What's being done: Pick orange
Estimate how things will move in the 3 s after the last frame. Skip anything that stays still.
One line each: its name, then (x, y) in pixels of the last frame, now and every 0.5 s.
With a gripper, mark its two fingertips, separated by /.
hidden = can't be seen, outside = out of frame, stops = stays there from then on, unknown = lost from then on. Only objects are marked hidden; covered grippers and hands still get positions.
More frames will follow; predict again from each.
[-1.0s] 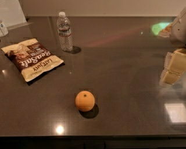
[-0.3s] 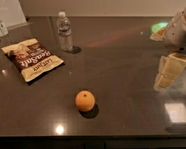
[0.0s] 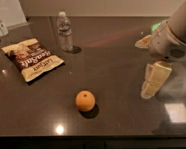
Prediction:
orange: (85, 101) (85, 101) (85, 101) (85, 101) (86, 99) (86, 96) (87, 92)
robot gripper: (144, 97)/(135, 45) (121, 110)/(113, 57) (103, 122)/(96, 68) (95, 127)/(89, 74) (91, 122)/(86, 78) (88, 112)/(85, 80) (86, 102)/(84, 83)

